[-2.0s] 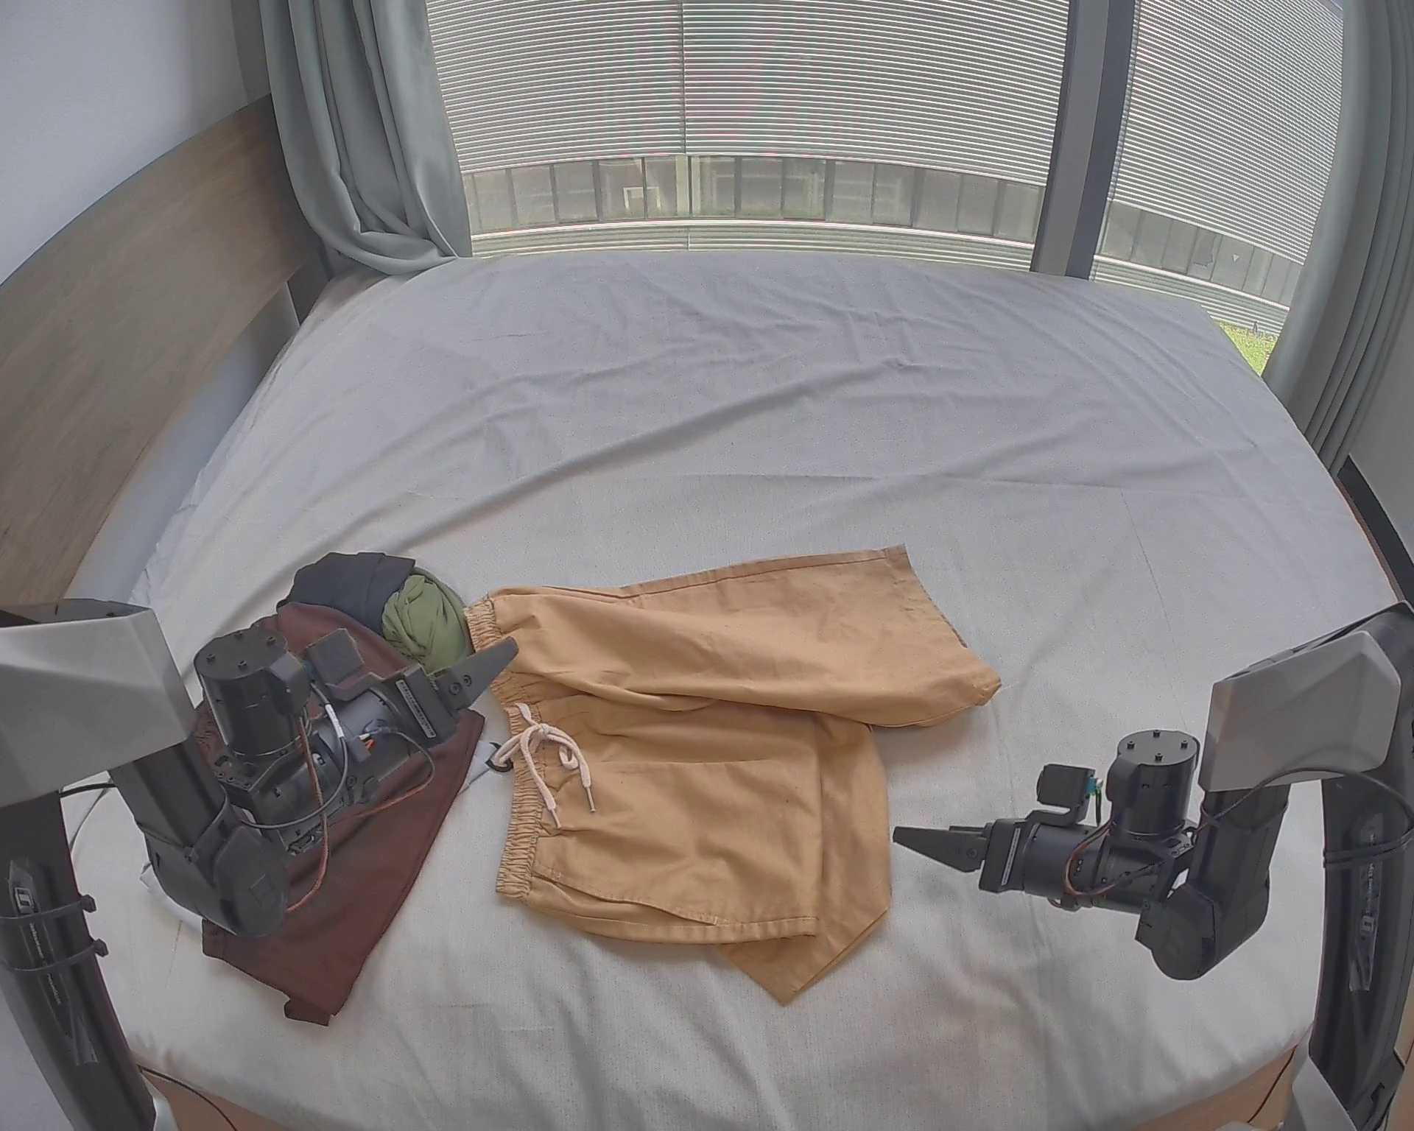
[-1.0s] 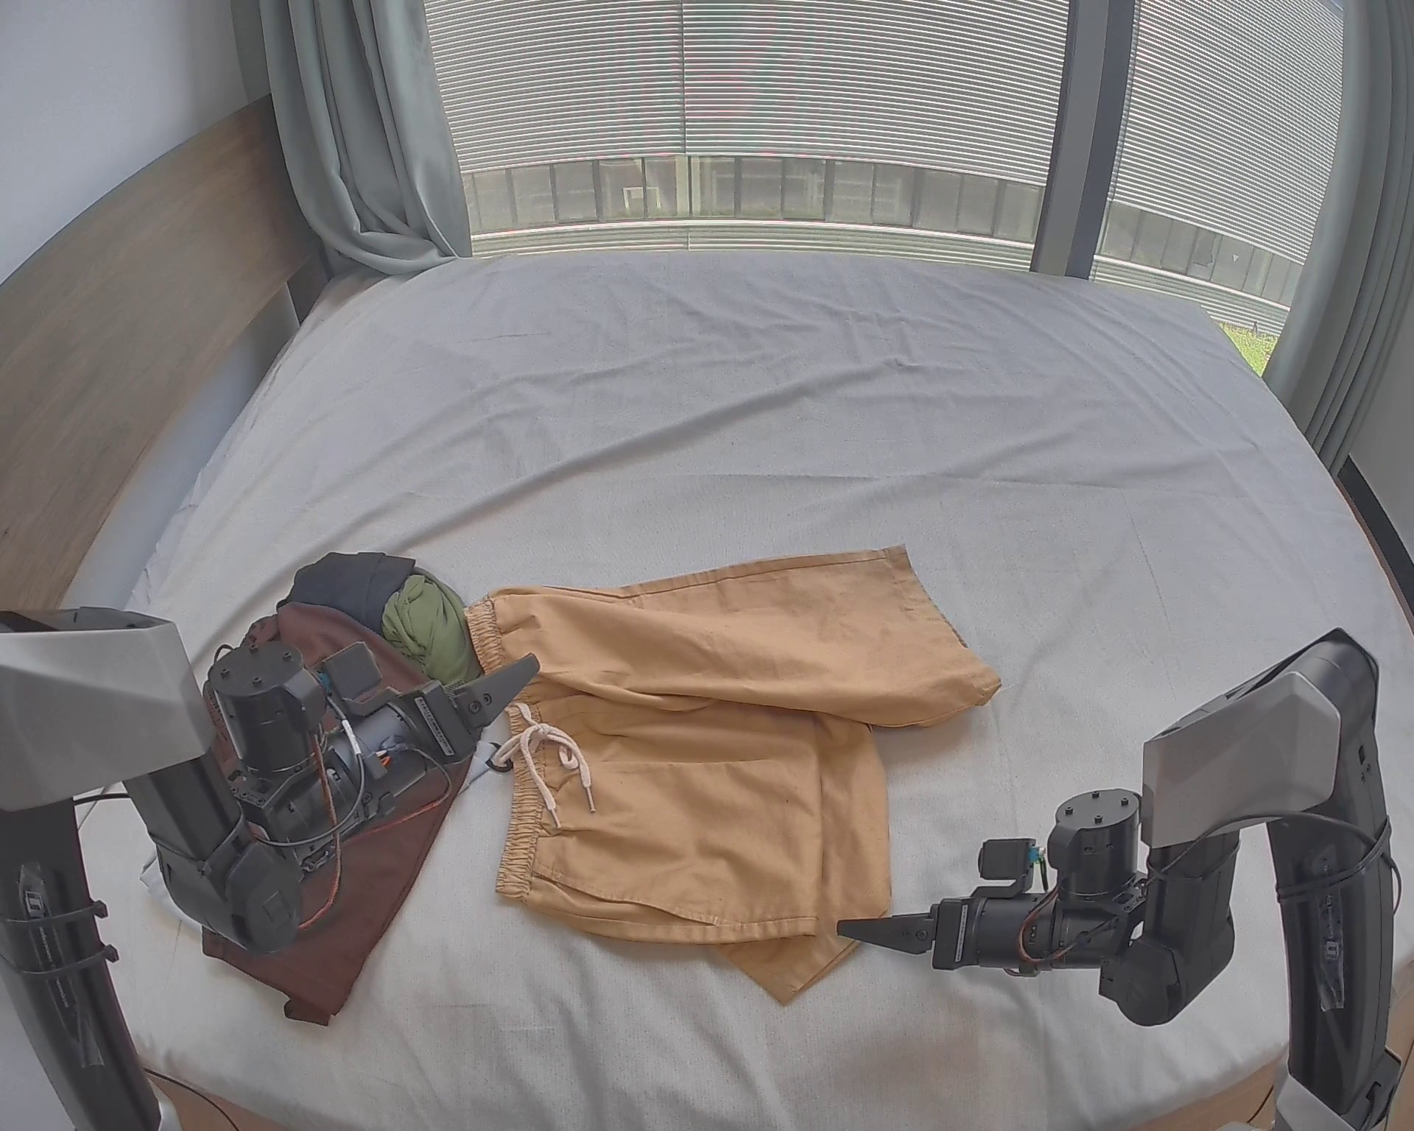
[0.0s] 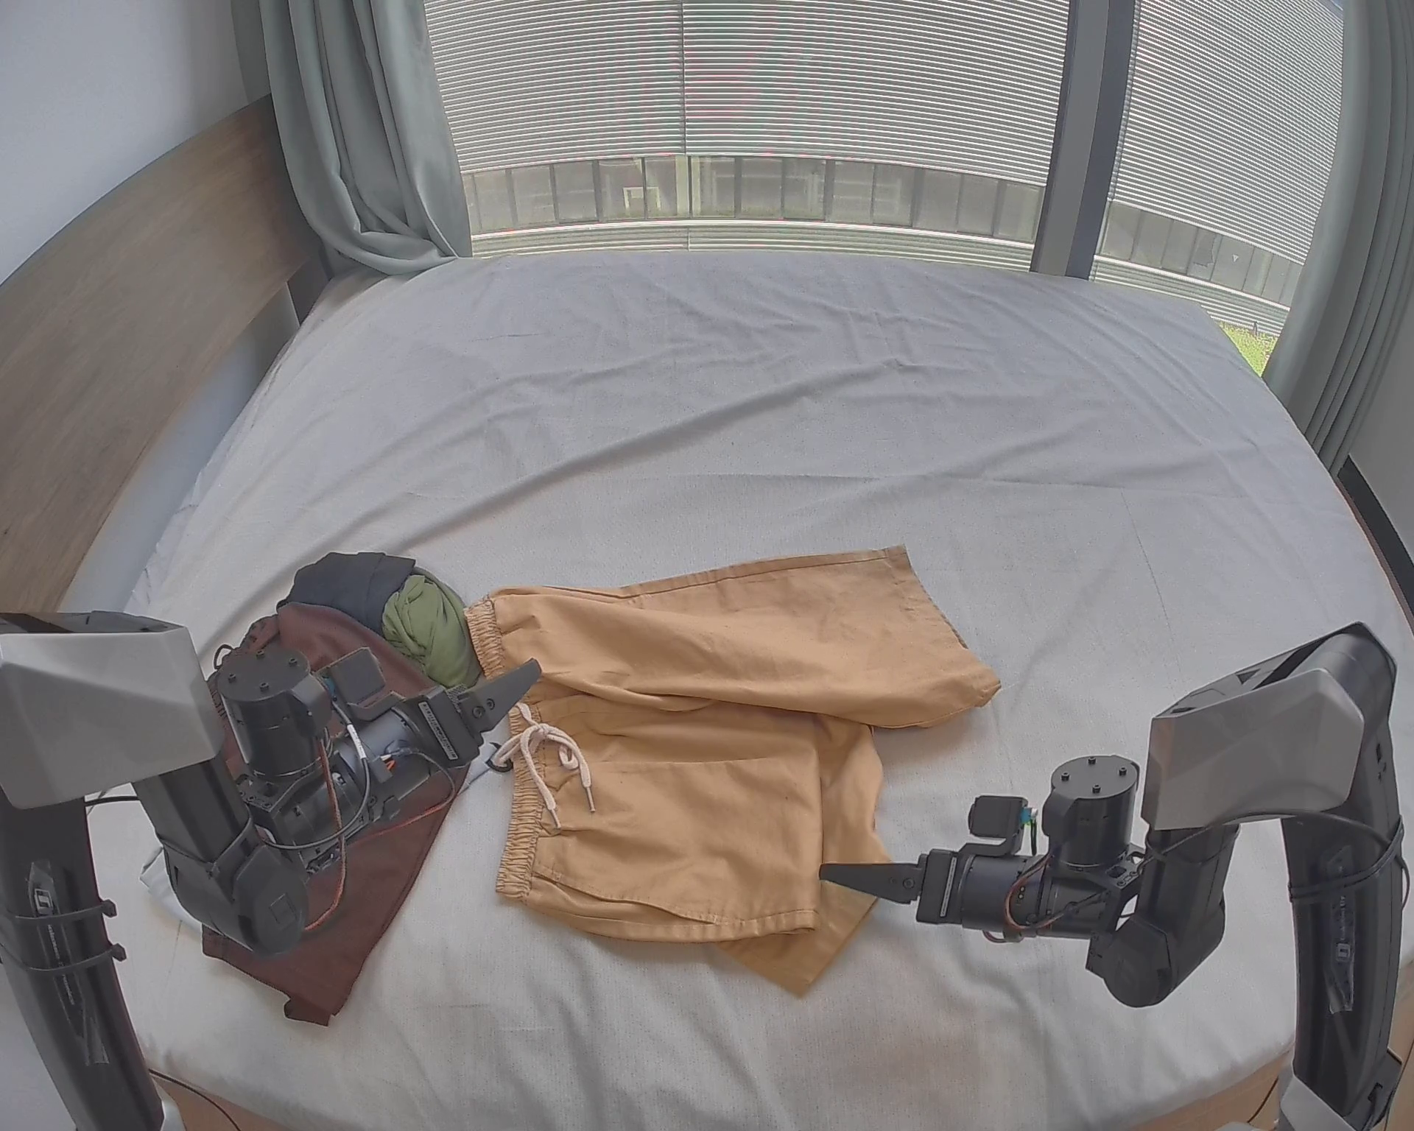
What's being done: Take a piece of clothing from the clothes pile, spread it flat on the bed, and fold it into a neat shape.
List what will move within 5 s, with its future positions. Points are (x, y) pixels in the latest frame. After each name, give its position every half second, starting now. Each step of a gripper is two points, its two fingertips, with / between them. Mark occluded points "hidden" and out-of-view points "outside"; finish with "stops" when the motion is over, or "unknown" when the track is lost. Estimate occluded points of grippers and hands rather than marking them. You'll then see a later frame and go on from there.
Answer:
robot's left gripper: (464, 687)/(534, 667) (465, 690)/(534, 670) (467, 696)/(536, 676) (468, 697)/(537, 676) (468, 697)/(537, 677) (468, 699)/(537, 679) (469, 704)/(540, 686) (471, 707)/(542, 690) (471, 708)/(542, 691) (473, 711)/(544, 694) (474, 721)/(545, 704)
robot's right gripper: (828, 858)/(878, 864) (836, 805)/(887, 815) (838, 798)/(890, 812) (868, 804)/(870, 805) (918, 748)/(920, 749) (928, 748)/(930, 749) (899, 750)/(951, 766) (903, 712)/(953, 738) (907, 698)/(956, 727) (937, 710)/(940, 712) (961, 687)/(963, 689)

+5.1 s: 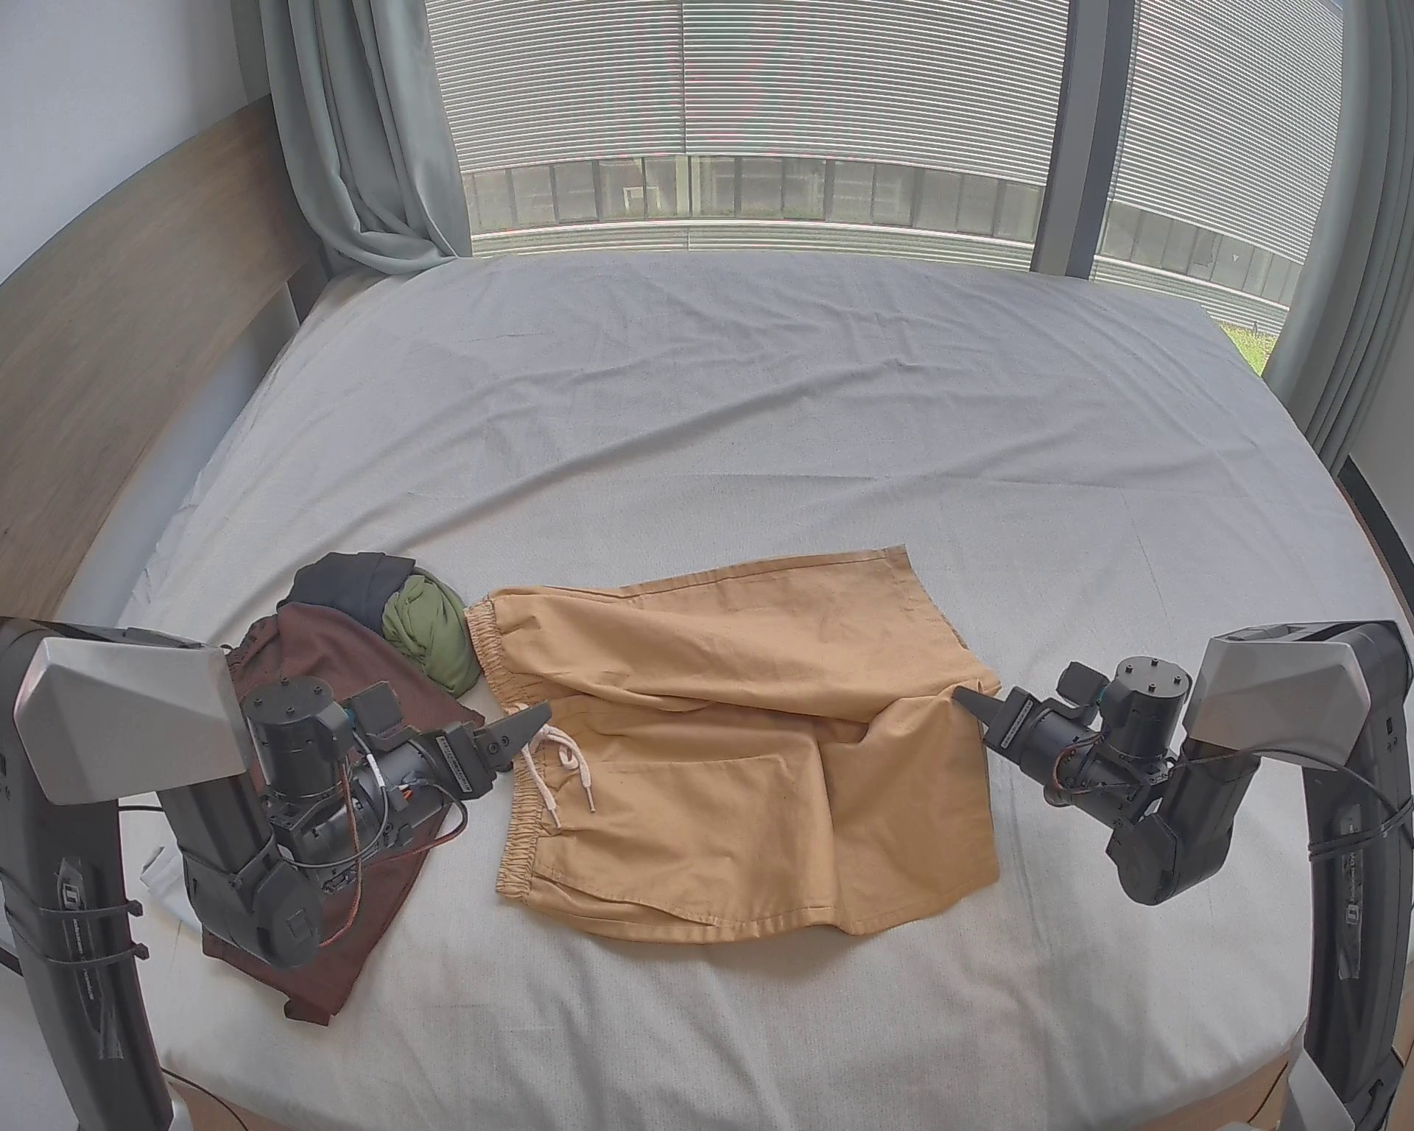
robot's left gripper: (473, 726)/(544, 709) (470, 748)/(542, 734) (467, 770)/(540, 759) (468, 799)/(539, 790) (471, 829)/(542, 820) (484, 858)/(555, 850) (499, 881)/(571, 874) (532, 882)/(537, 881) stops
robot's right gripper: (960, 688)/(962, 689) (969, 689)/(971, 691) (955, 661)/(1007, 685) (932, 670)/(991, 685) (926, 672)/(986, 685) (925, 672)/(985, 686) (927, 672)/(987, 686) (933, 695)/(996, 701) (960, 811)/(1027, 799) (950, 866)/(1013, 854) (936, 883)/(995, 869)

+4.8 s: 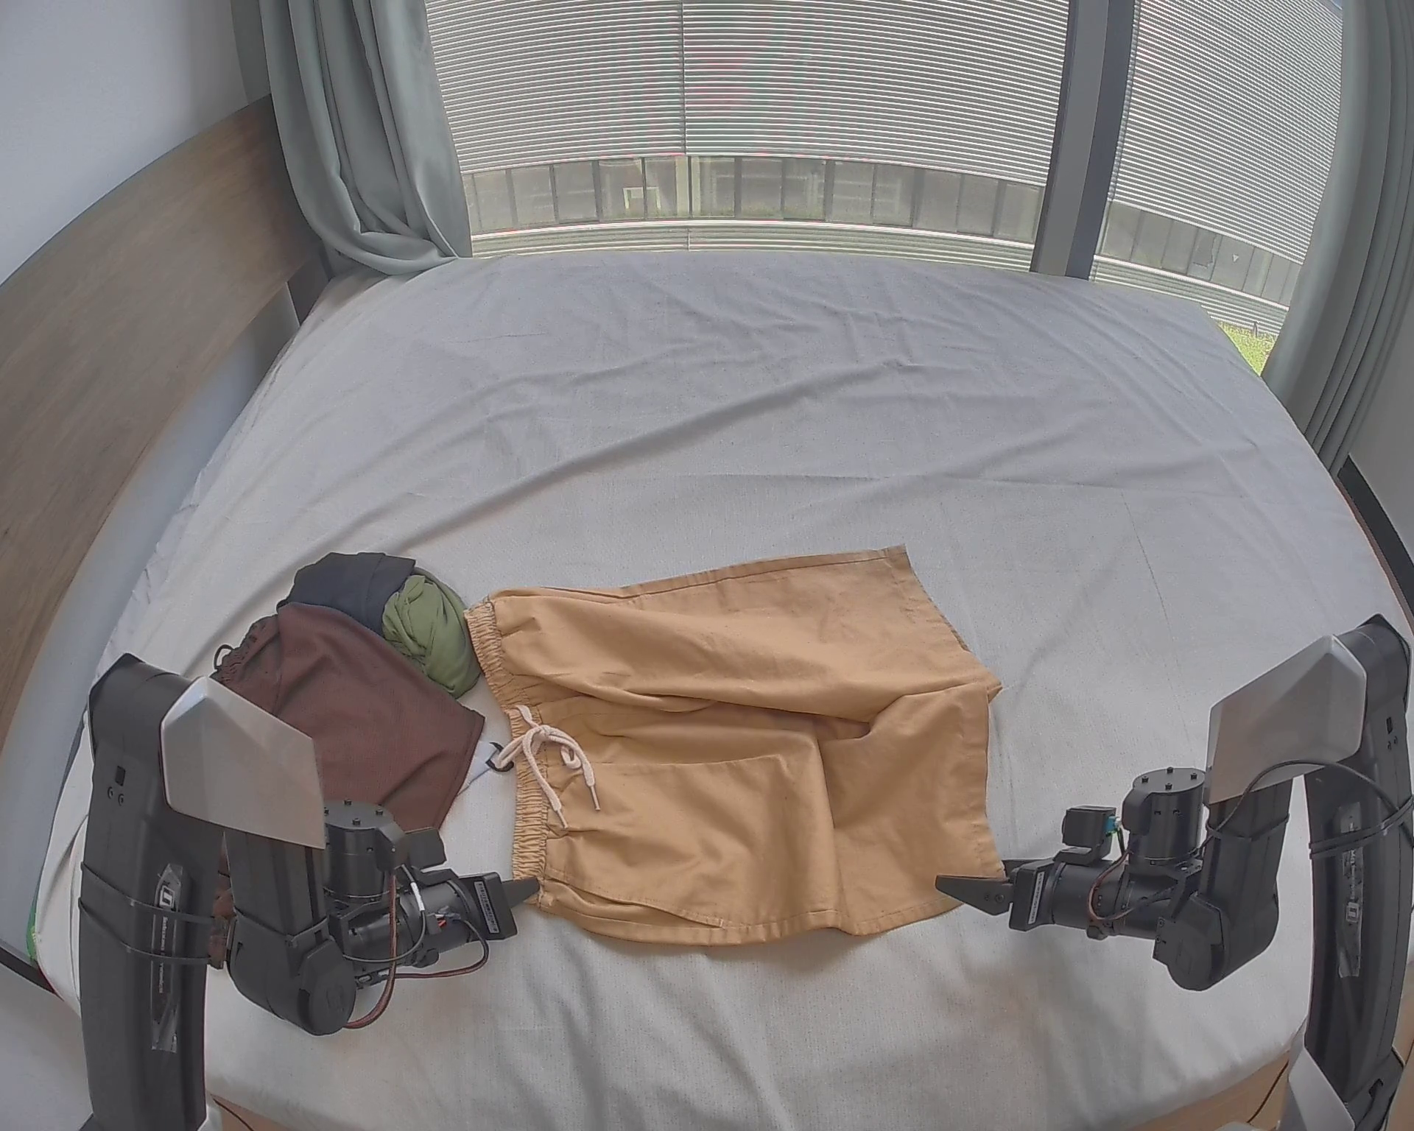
tan drawstring shorts: (745, 751) (745, 751) (745, 751) (745, 751) (745, 751) (745, 756) (746, 770) (745, 784) stops
robot's left gripper: (530, 882)/(535, 882) (530, 882)/(535, 882) (530, 883)/(535, 882) (530, 883)/(536, 882) (531, 882)/(536, 882) (526, 876)/(531, 875) (480, 906)/(485, 906) (472, 927)/(477, 927) (474, 930)/(479, 930) stops
robot's right gripper: (940, 877)/(1000, 863) (936, 892)/(989, 878) (949, 883)/(997, 869) (952, 871)/(999, 860) (980, 859)/(983, 858) (990, 878)/(992, 877) (1005, 926)/(1007, 925) (1008, 938)/(1011, 937) (976, 951)/(1030, 930) (969, 952)/(1014, 934) (997, 962)/(999, 961)

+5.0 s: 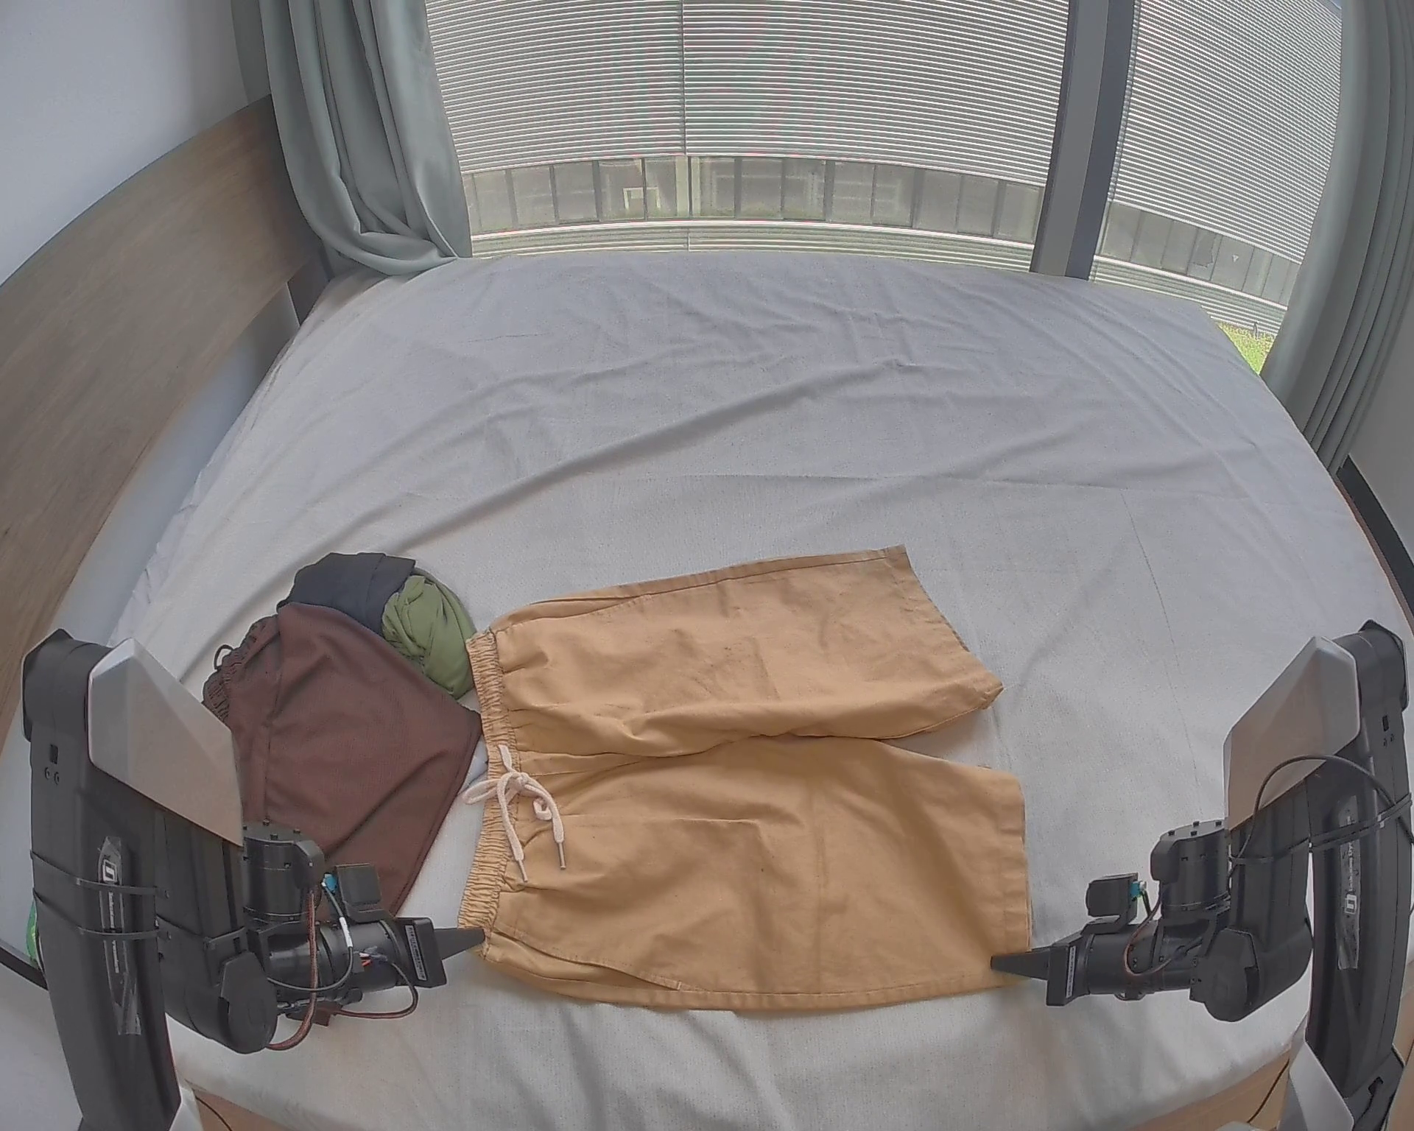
tan drawstring shorts: (745, 789) (745, 808) (742, 811) (742, 802) (742, 784) (743, 766) (746, 748) (748, 730) (749, 716) (750, 705) (753, 694)
robot's left gripper: (477, 938)/(482, 938) (458, 965)/(463, 965) (457, 972)/(461, 973) (462, 939)/(466, 940) (468, 894)/(472, 894) (465, 864)/(470, 864) (467, 818)/(471, 817) (467, 794)/(471, 792) (465, 781)/(469, 779) (459, 762)/(463, 759) (452, 734)/(456, 731)
robot's right gripper: (997, 962)/(999, 961) (1005, 985)/(1008, 984) (1007, 984)/(1010, 983) (1013, 942)/(1015, 941) (1015, 913)/(1018, 912) (1016, 844)/(1019, 844) (1020, 794)/(1022, 794) (1019, 744)/(1021, 745) (1020, 674)/(1021, 675) (1007, 639)/(1009, 640) (1002, 588)/(1004, 589)

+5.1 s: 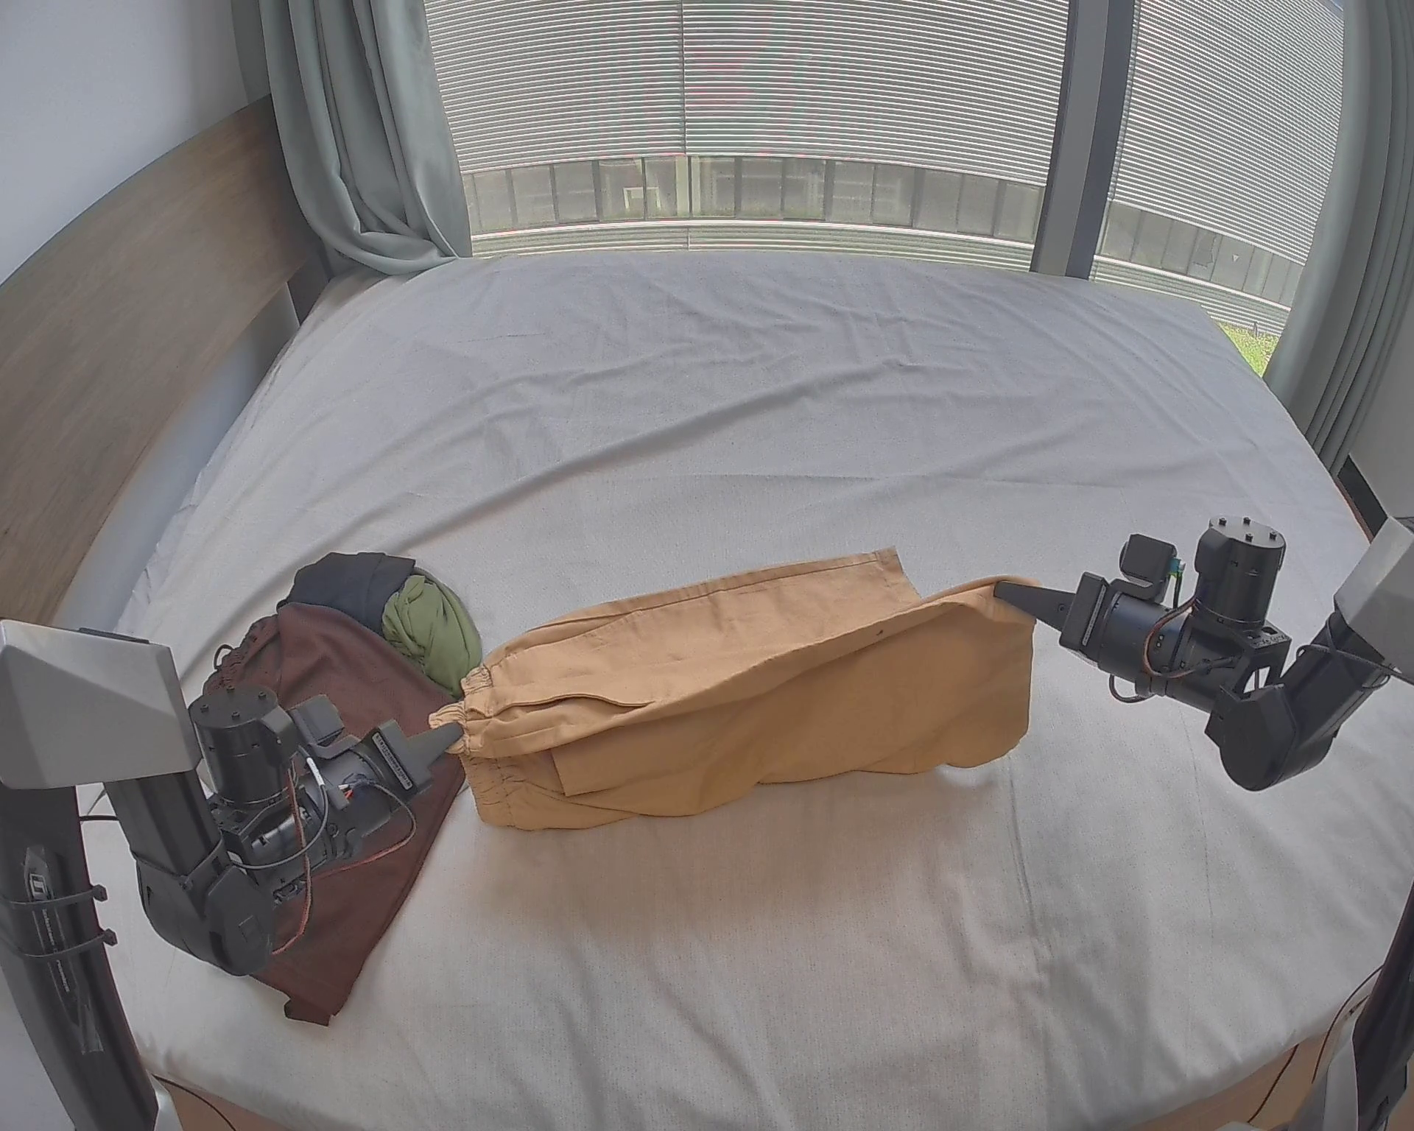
robot's left gripper: (451, 728)/(455, 725) (449, 711)/(453, 708) (448, 693)/(452, 689) (458, 681)/(462, 678) (458, 669)/(462, 665) (459, 673)/(462, 669) (416, 674)/(463, 620) (421, 653)/(465, 591) (424, 667)/(484, 627) (427, 699)/(491, 668) (428, 710)/(493, 679)
robot's right gripper: (1000, 585)/(1002, 586) (985, 540)/(988, 541) (967, 529)/(970, 531) (939, 527)/(942, 528) (926, 526)/(929, 528) (920, 532)/(922, 534) (908, 461)/(958, 505) (941, 523)/(987, 564) (960, 600)/(1001, 631) (928, 675)/(973, 703) (906, 711)/(955, 737)

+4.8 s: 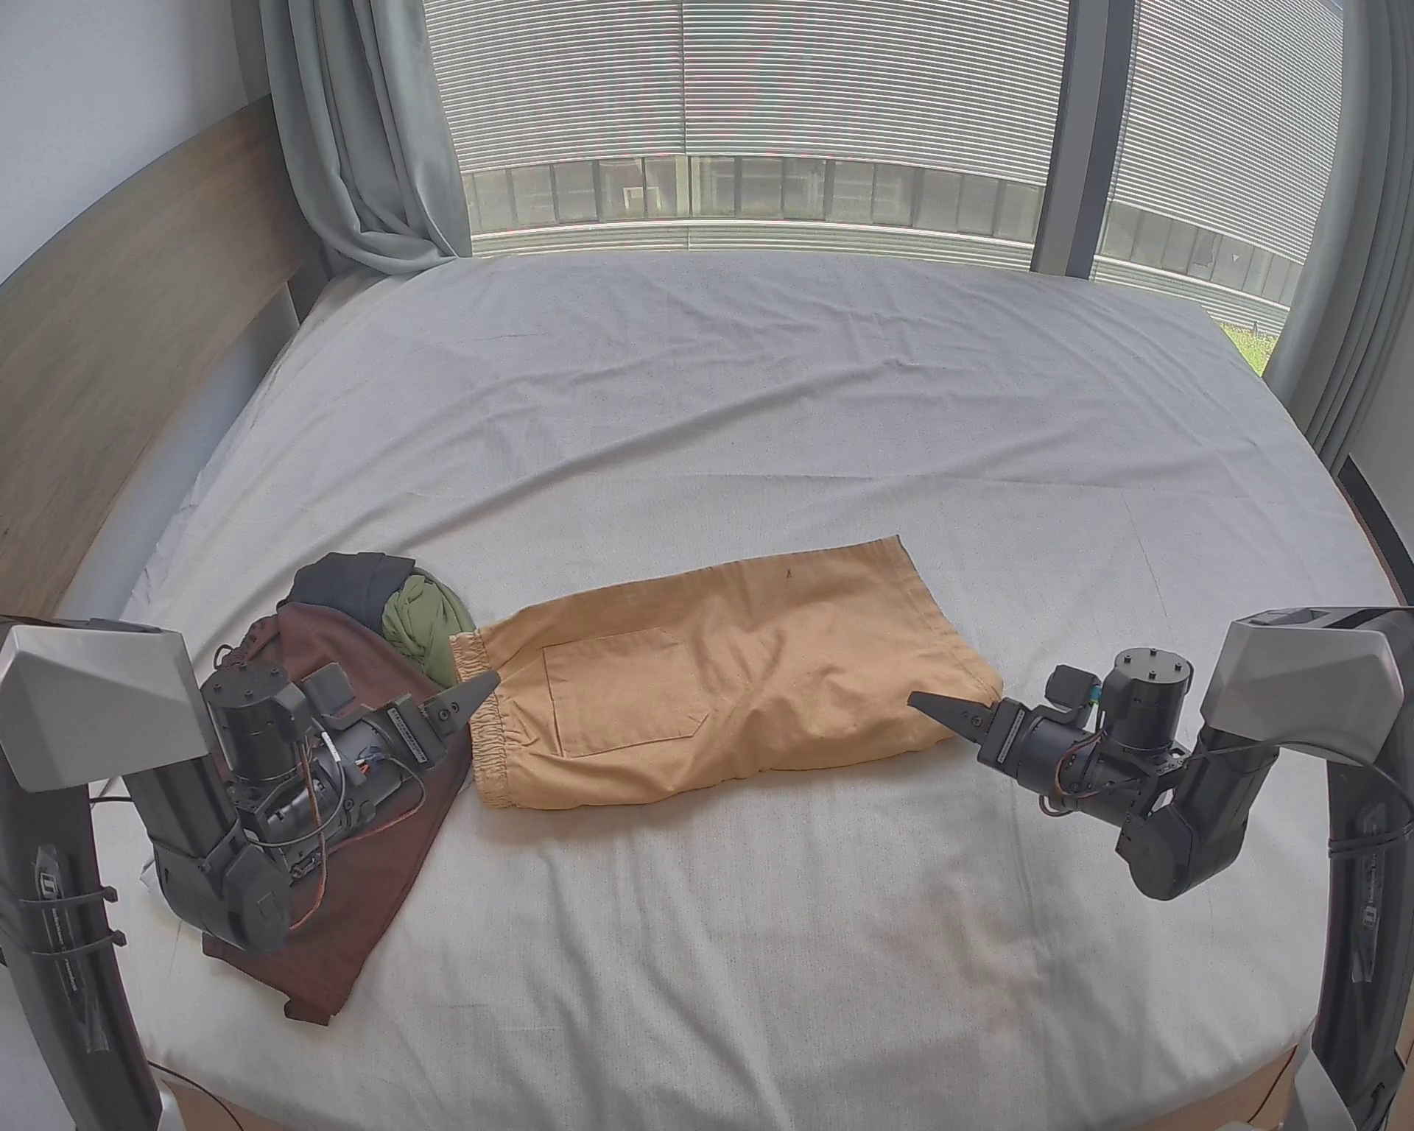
tan drawstring shorts: (731, 676) (731, 676) (731, 676) (732, 680) (733, 684) (739, 694) (767, 728) (794, 762) (802, 770) stops
robot's left gripper: (428, 707)/(493, 676) (426, 709)/(490, 677) (423, 706)/(487, 675) (417, 703)/(480, 671) (418, 704)/(481, 672) (438, 716)/(499, 688) (456, 733)/(519, 709) (475, 752)/(539, 742) (483, 777)/(546, 773) (487, 792)/(550, 787) (493, 784)/(555, 779)
robot's right gripper: (914, 697)/(962, 724) (889, 726)/(939, 751) (862, 694)/(913, 727) (827, 678)/(878, 714) (856, 699)/(859, 702) (877, 741)/(880, 743) (929, 803)/(933, 804) (939, 823)/(949, 827) (917, 894)/(981, 898) (899, 891)/(956, 884) (935, 762)/(982, 770)

